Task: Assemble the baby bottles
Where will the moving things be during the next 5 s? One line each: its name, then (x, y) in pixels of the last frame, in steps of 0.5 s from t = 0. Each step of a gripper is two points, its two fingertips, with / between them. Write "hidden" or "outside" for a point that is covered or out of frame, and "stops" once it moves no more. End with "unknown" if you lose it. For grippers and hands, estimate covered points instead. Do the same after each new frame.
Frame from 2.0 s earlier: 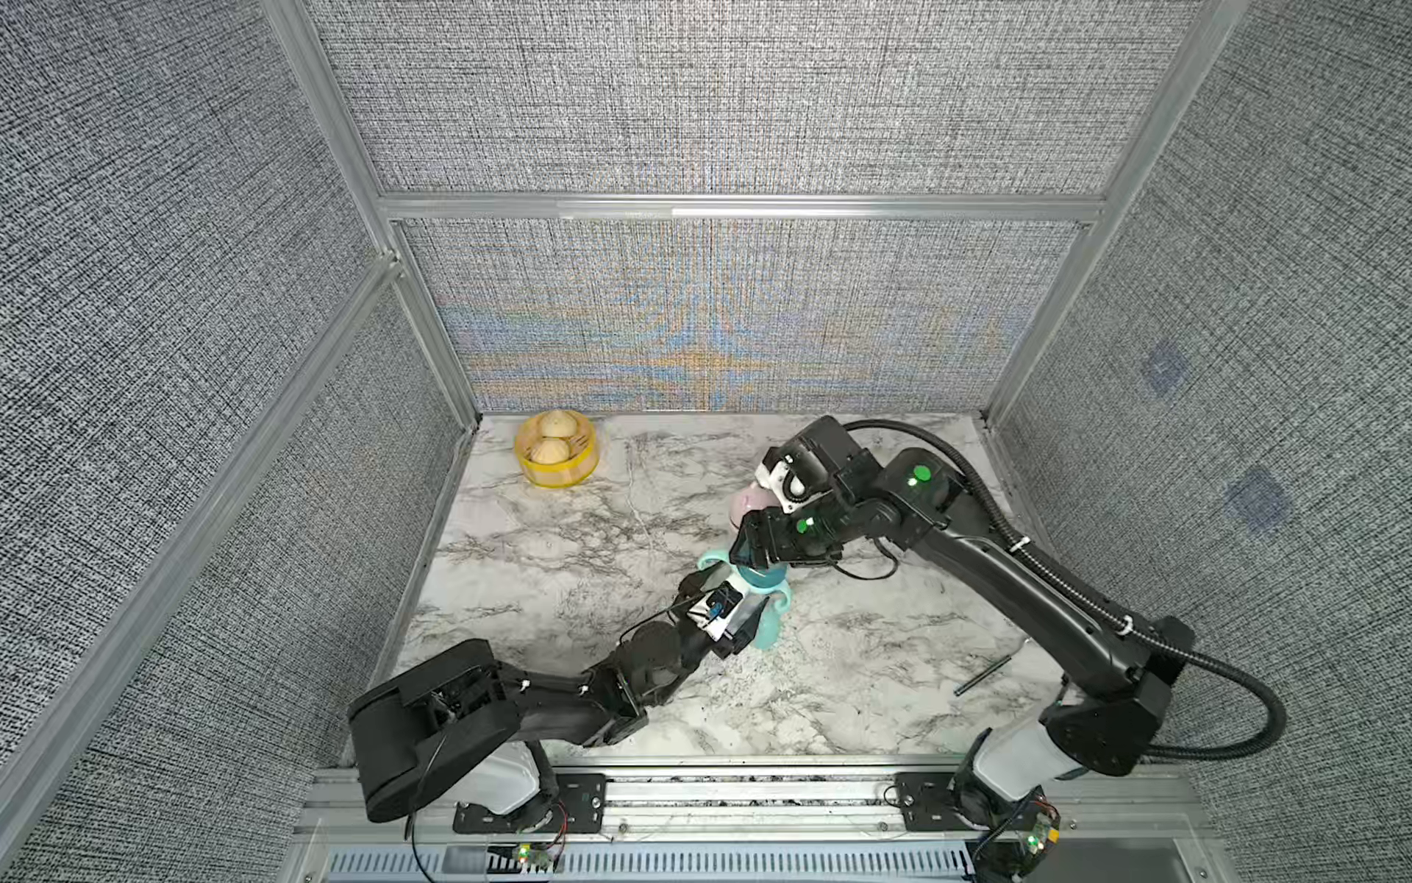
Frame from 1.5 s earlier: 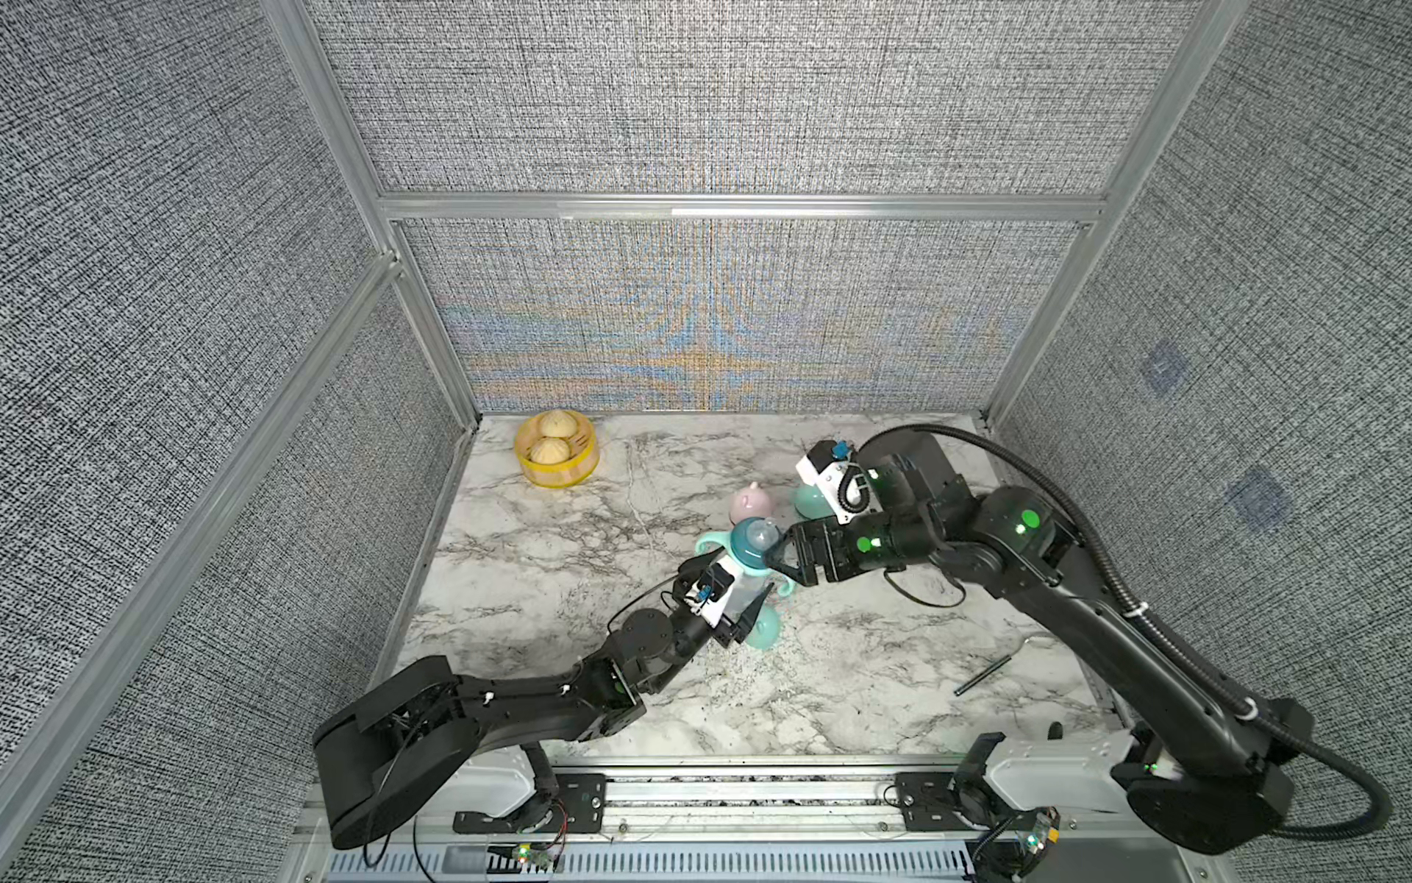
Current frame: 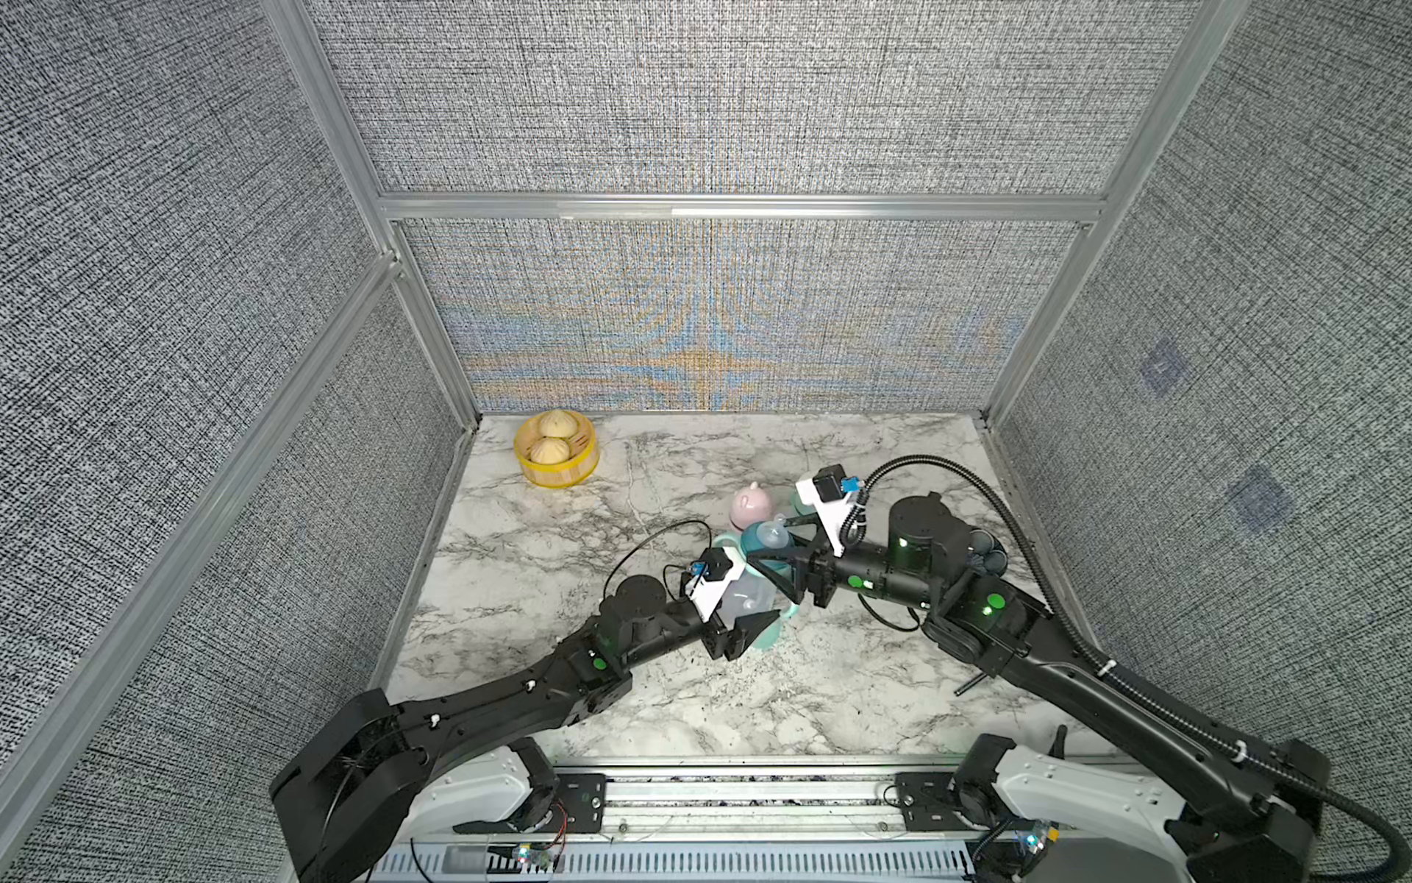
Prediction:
clear baby bottle with teal handles: (755, 585) (744, 569) (739, 564) (753, 577) (763, 585) (762, 583) (745, 561) (737, 558) (745, 572) stops
blue collar with nipple: (768, 539) (758, 523) (753, 519) (769, 531) (782, 540) (782, 539) (762, 512) (750, 512) (761, 526) (772, 540) (761, 538)
robot's left gripper: (750, 570)/(778, 611) (731, 544)/(768, 579) (718, 537)/(759, 566) (750, 559)/(781, 600) (766, 575)/(790, 620) (755, 562)/(785, 604) (737, 533)/(776, 566) (722, 541)/(762, 572) (743, 558)/(776, 596) (751, 568)/(781, 609) (740, 564)/(773, 601)
robot's right gripper: (748, 555)/(770, 528) (734, 531)/(768, 516) (730, 526)/(774, 514) (766, 542)/(796, 519) (764, 556)/(787, 530) (759, 548)/(785, 528) (738, 508)/(776, 501) (761, 519)/(803, 501) (769, 566)/(801, 535) (750, 578)/(779, 550) (748, 569)/(767, 552)

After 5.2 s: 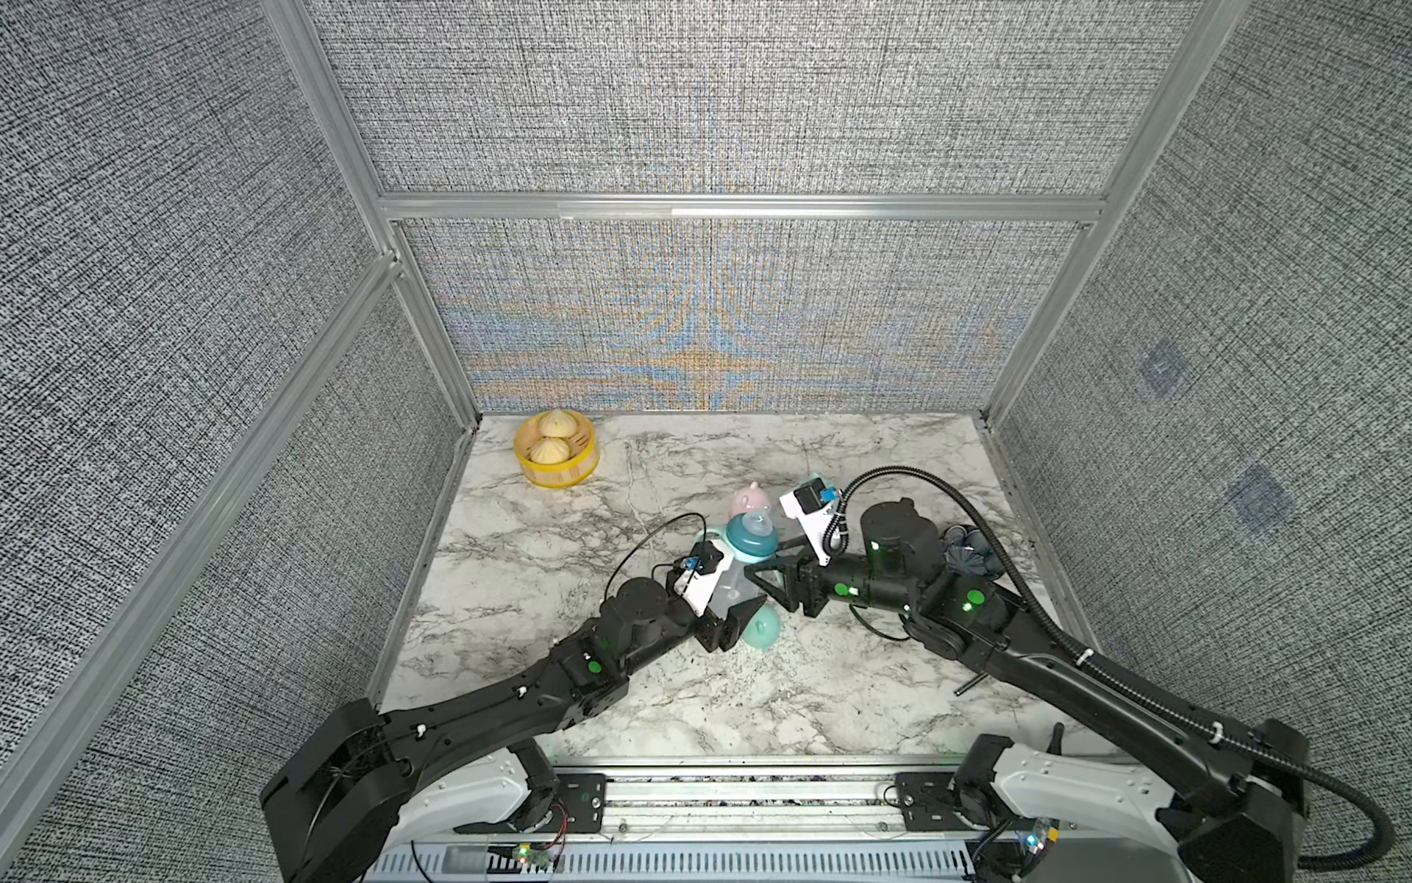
clear baby bottle with teal handles: (737, 578) (726, 576) (724, 574) (722, 571) (721, 566) (719, 557) (715, 552) (707, 563) (699, 574) (692, 586) (688, 592)
blue collar with nipple: (752, 534) (741, 534) (740, 531) (740, 527) (738, 523) (736, 514) (732, 511) (718, 525) (705, 544) (692, 564) (686, 572)
robot's left gripper: (730, 564)/(765, 600) (717, 566)/(753, 600) (715, 563)/(751, 598) (714, 562)/(750, 596) (713, 558)/(751, 591) (707, 559)/(755, 605) (660, 559)/(714, 588) (615, 552)/(675, 565) (584, 545)/(644, 544) stops
robot's right gripper: (747, 566)/(765, 550) (735, 566)/(755, 547) (746, 565)/(756, 554) (750, 568)/(754, 563) (748, 562)/(753, 557) (749, 544)/(755, 539) (748, 538)/(755, 532) (736, 555)/(743, 550) (717, 574)/(725, 568) (710, 590)/(717, 584) (704, 595)/(710, 588)

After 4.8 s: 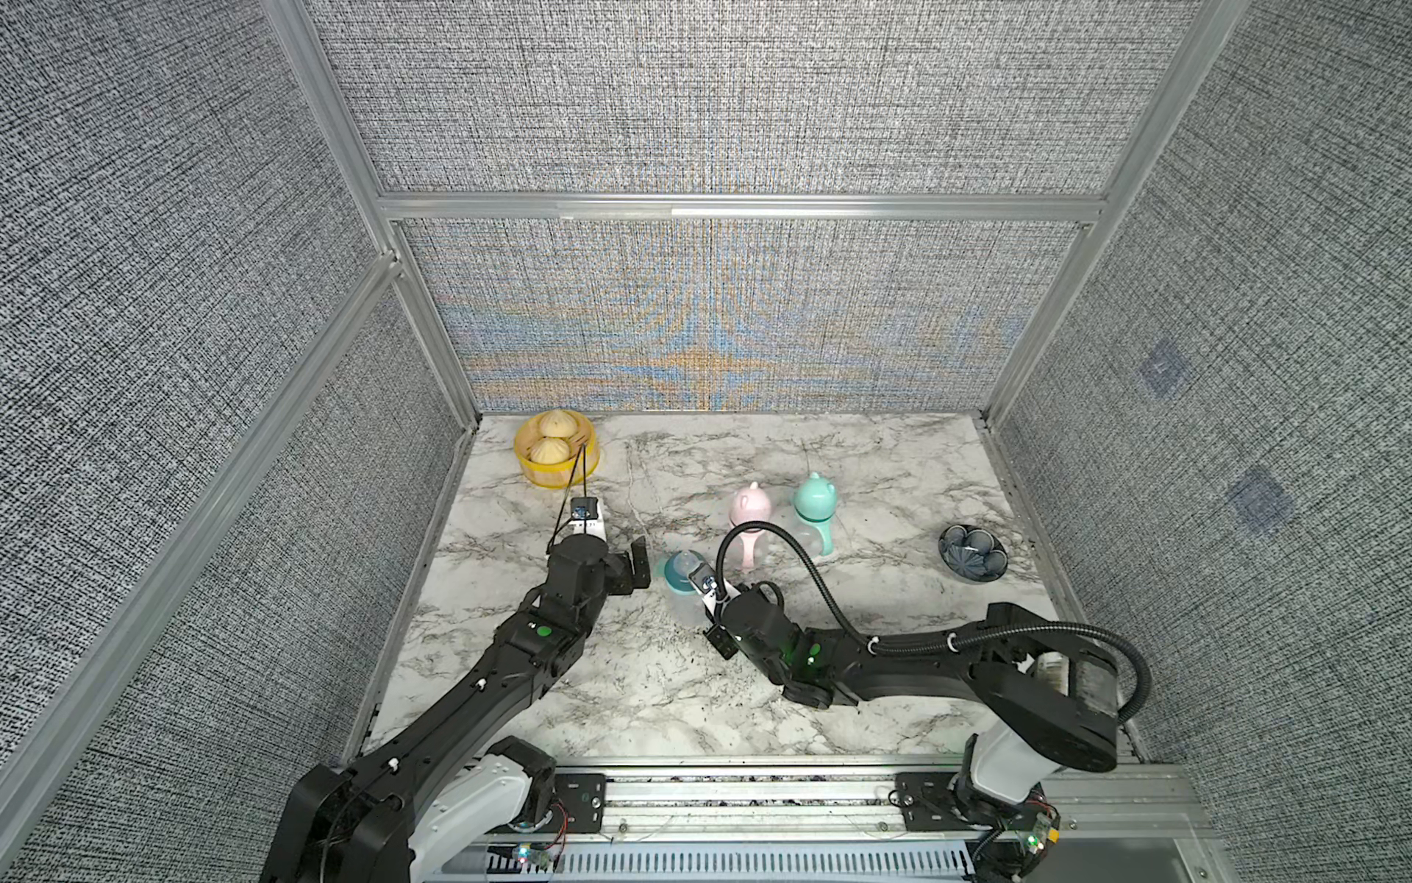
teal dome cap: hidden hidden hidden hidden (759, 627) (759, 627) (759, 627) (759, 627) (755, 625) (755, 619) (752, 593)
robot's right gripper: (705, 594)/(712, 588) (704, 593)/(711, 587) (701, 594)/(714, 581) (697, 603)/(733, 569) (738, 639)/(777, 604) (740, 641)/(780, 610) (743, 637)/(778, 612) (744, 632)/(774, 612) (737, 638)/(769, 615) (739, 634)/(768, 612) (739, 611)/(769, 589)

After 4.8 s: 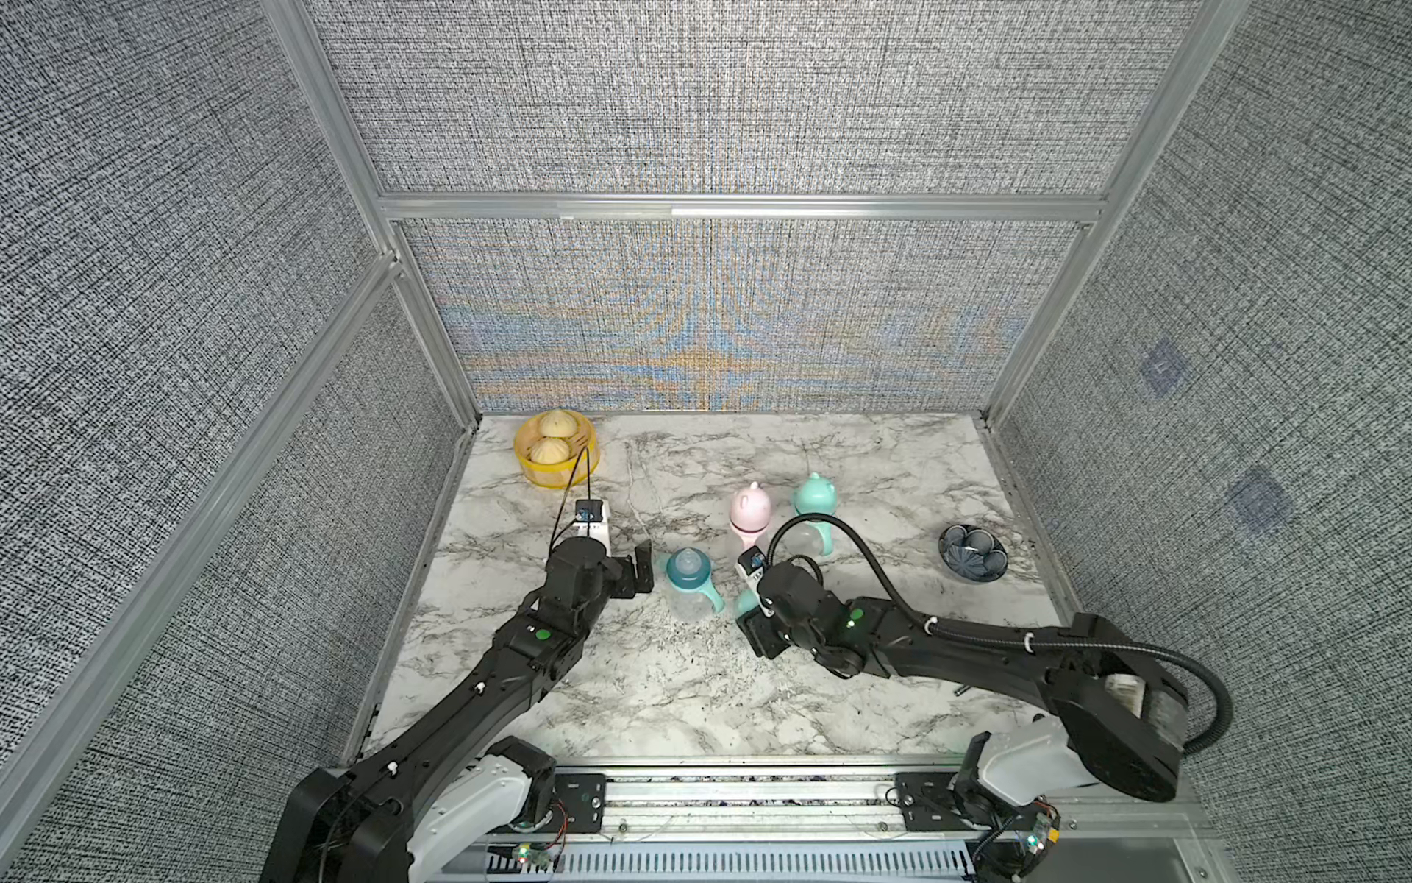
teal dome cap: (757, 605) (741, 570) (702, 547) (686, 554) stops
robot's right gripper: (739, 621)/(768, 600) (725, 586)/(755, 562) (689, 567)/(715, 539) (674, 568)/(697, 538) (676, 574)/(698, 544) stops

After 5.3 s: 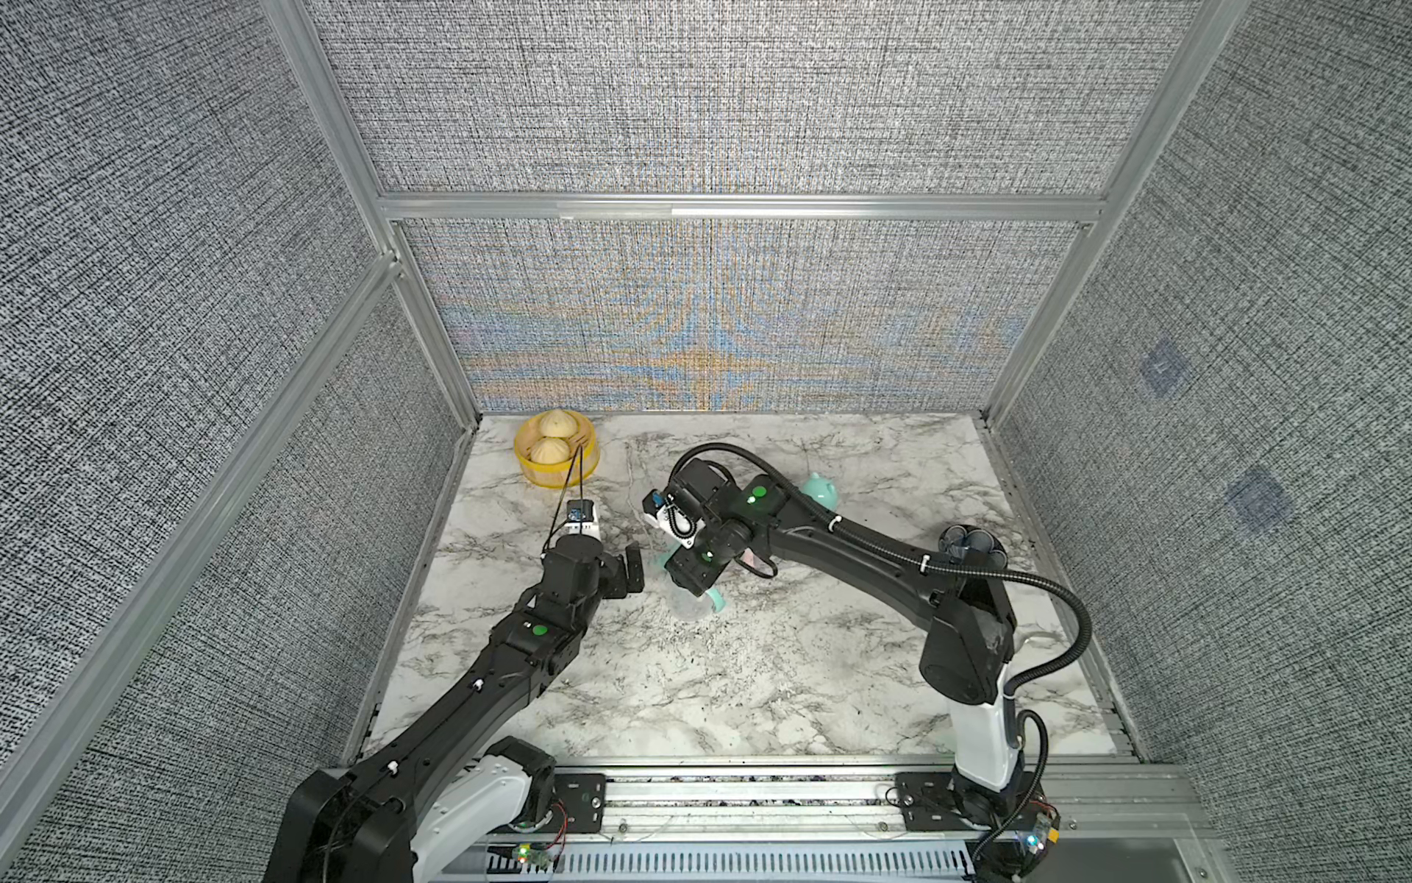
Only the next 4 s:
robot's left gripper: (577, 548)/(636, 546) (579, 547)/(637, 545) (579, 544)/(638, 543) (575, 501)/(637, 500) (546, 509)/(603, 519) (551, 531)/(605, 539) (536, 529)/(591, 530) stops
robot's right gripper: (680, 579)/(704, 549) (683, 579)/(709, 545) (676, 571)/(704, 535) (716, 537)/(756, 497) (849, 517)/(908, 502) (913, 539)/(973, 542) (897, 551)/(952, 552) (895, 533)/(948, 535) (895, 532)/(948, 534)

